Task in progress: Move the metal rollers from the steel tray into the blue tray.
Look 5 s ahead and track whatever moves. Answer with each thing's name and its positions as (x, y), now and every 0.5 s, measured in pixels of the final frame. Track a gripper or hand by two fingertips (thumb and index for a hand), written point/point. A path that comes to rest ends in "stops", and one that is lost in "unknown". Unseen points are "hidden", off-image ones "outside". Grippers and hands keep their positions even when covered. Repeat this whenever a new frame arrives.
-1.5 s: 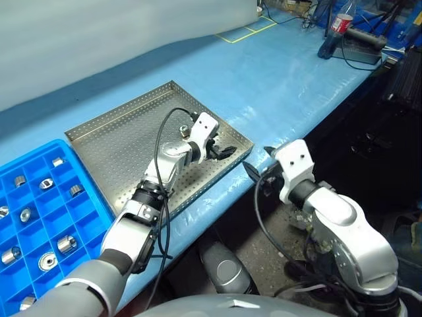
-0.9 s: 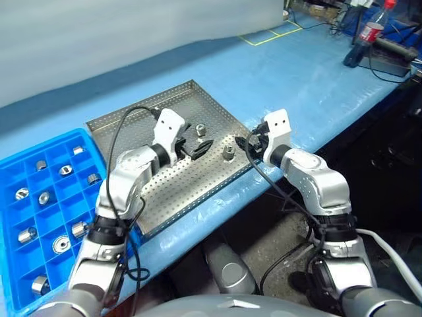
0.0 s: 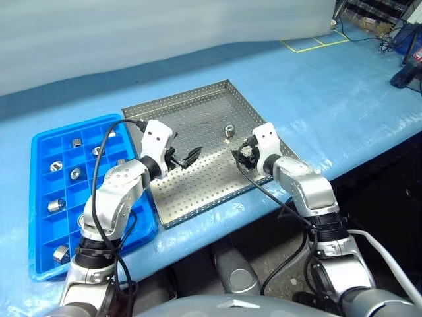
metal roller: (254, 156) (254, 156) (254, 156) (206, 145) (164, 148) (156, 159) (159, 166) (166, 174) (172, 182) hidden hidden
metal roller: (229, 131) (229, 131) (229, 131) (241, 134) (267, 142) (281, 147) (283, 147) (284, 148) (285, 148) (276, 145) (265, 141)
metal roller: hidden hidden hidden (119, 199) (134, 191) (145, 185) (147, 184) (148, 183) (149, 183) hidden hidden
left gripper: (202, 147)/(178, 133) (202, 147)/(177, 133) (201, 147)/(176, 134) (164, 160)/(137, 145) (131, 177)/(104, 165) (119, 186)/(91, 178) (120, 187)/(90, 179) (129, 178)/(99, 169) (138, 169)/(107, 158) (164, 166)/(137, 154) (185, 163)/(159, 151)
right gripper: (231, 151)/(247, 141) (237, 153)/(250, 144) (243, 156)/(254, 148) (193, 147)/(204, 137) (147, 152)/(159, 141) (138, 162)/(149, 151) (147, 163)/(158, 151) (167, 157)/(179, 145) (186, 151)/(199, 139) (218, 139)/(231, 130) (235, 138)/(249, 131)

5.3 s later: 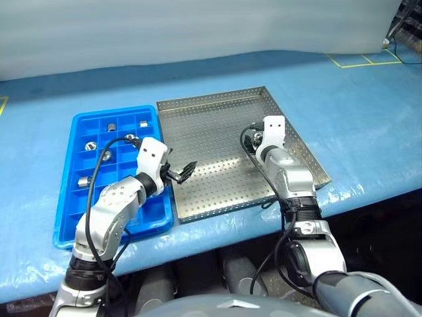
metal roller: (258, 139) (256, 140) (238, 147) (163, 177) (143, 196) (143, 200) (142, 205) (136, 211) hidden hidden hidden
metal roller: hidden hidden hidden (138, 187) (146, 184) (162, 162) (182, 136) (217, 130) (210, 139) (202, 147) (194, 142)
left gripper: (197, 161)/(173, 149) (196, 158)/(170, 147) (170, 170)/(145, 157) (125, 177)/(97, 165) (109, 185)/(80, 174) (132, 179)/(104, 167) (159, 173)/(133, 158) (185, 165)/(161, 149) (188, 163)/(164, 149) (191, 162)/(167, 149) (171, 164)/(145, 151)
right gripper: (246, 137)/(260, 131) (245, 138)/(260, 133) (227, 145)/(239, 137) (147, 185)/(160, 168) (129, 205)/(144, 187) (161, 194)/(175, 179) (199, 181)/(213, 170) (228, 167)/(243, 159) (226, 154)/(243, 145) (224, 140)/(243, 130) (198, 140)/(215, 129)
human hand: outside outside outside outside (301, 149)/(299, 143) (227, 126)/(226, 121) (209, 120)/(206, 116) (221, 125)/(217, 120) outside outside outside

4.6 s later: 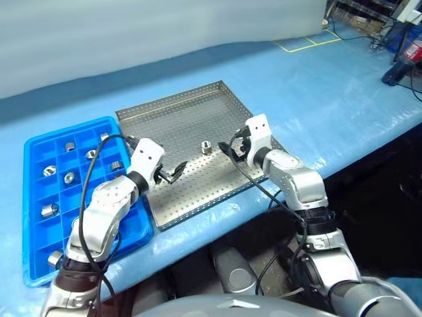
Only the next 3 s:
metal roller: hidden hidden hidden (159, 184) (174, 179) (177, 178) hidden
metal roller: hidden hidden hidden (141, 208) (155, 201) (153, 202) (134, 212)
metal roller: (206, 148) (190, 141) (174, 134) (154, 140) (153, 161) (151, 166) (126, 174)
left gripper: (187, 161)/(163, 147) (166, 164)/(141, 152) (146, 167)/(119, 157) (129, 175)/(102, 170) (137, 180)/(109, 176) (162, 165)/(134, 158) (188, 160)/(162, 145)
right gripper: (218, 143)/(237, 131) (193, 139)/(210, 129) (169, 136)/(183, 126) (143, 146)/(156, 135) (142, 161)/(154, 148) (155, 144)/(169, 127) (234, 153)/(251, 141)

